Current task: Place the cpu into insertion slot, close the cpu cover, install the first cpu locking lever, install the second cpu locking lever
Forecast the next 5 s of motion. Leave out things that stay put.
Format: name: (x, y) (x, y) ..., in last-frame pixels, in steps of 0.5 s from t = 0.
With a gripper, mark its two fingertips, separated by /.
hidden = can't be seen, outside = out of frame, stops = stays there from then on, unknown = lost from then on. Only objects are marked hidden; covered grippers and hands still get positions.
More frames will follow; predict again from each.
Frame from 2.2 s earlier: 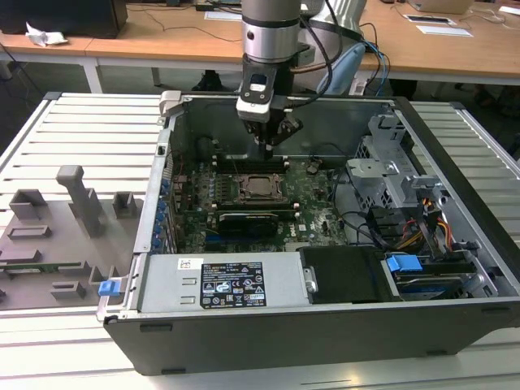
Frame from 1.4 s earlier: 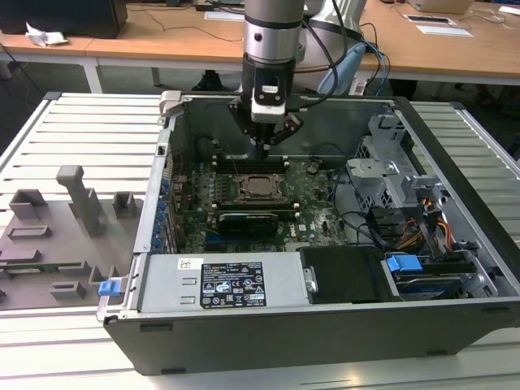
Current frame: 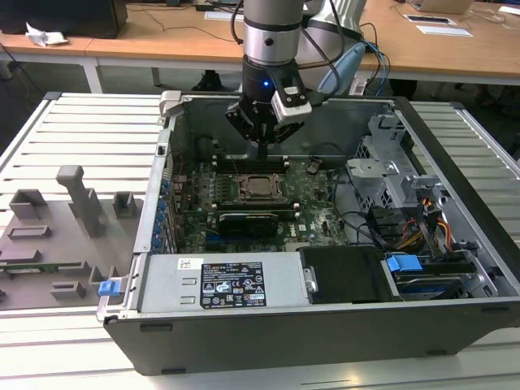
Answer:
first metal CPU locking lever: (236, 167) (236, 167) (236, 167) (236, 167) (236, 167) (236, 167) (236, 167) (237, 167) (240, 167) (253, 168) (255, 168)
gripper: (263, 160)/(262, 160) (263, 159)/(262, 159) (256, 159)/(256, 159) (239, 160)/(238, 160) (232, 162)/(232, 162) (224, 162)/(224, 162) (223, 161)/(222, 161) (223, 155)/(223, 155) (232, 155)/(232, 155) (240, 156)/(240, 156) (242, 156)/(242, 156)

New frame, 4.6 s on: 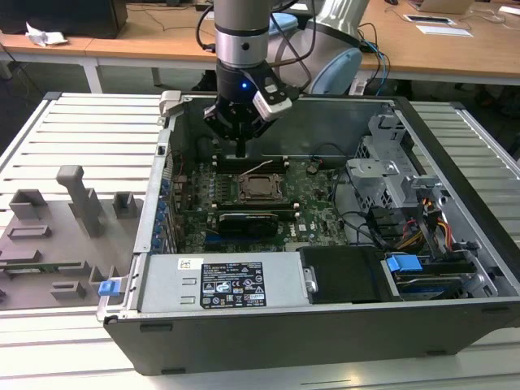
gripper: (241, 157)/(240, 157) (242, 155)/(242, 155) (246, 157)/(246, 157) (249, 161)/(249, 161) (252, 162)/(252, 162) (255, 163)/(255, 163) (257, 164)/(257, 164) (258, 164)/(258, 164) (261, 165)/(260, 165) (265, 166)/(264, 166) (266, 170)/(265, 170)

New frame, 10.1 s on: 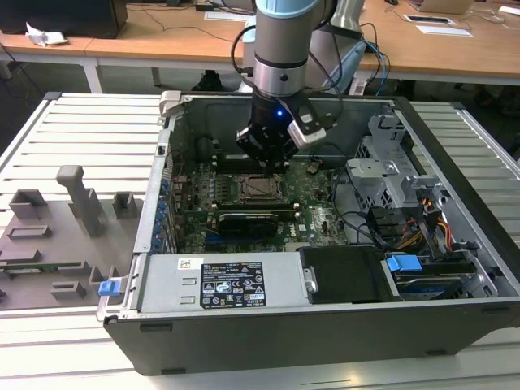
gripper: (269, 175)/(269, 175) (269, 176)/(269, 176) (270, 176)/(270, 176) (269, 180)/(268, 180) (270, 185)/(269, 185) (270, 190)/(270, 190) (264, 193)/(264, 193) (255, 195)/(254, 195) (253, 196)/(253, 196) (249, 197)/(249, 197) (246, 197)/(246, 197)

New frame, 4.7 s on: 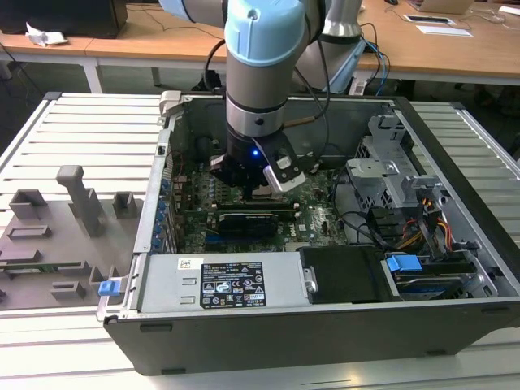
gripper: (248, 197)/(248, 197) (244, 197)/(244, 197) (243, 200)/(243, 200) (242, 201)/(242, 201) (241, 202)/(241, 202) (240, 202)/(240, 202) (238, 201)/(237, 201) (236, 200)/(236, 200) (236, 198)/(236, 198) (236, 193)/(236, 193) (236, 191)/(236, 191)

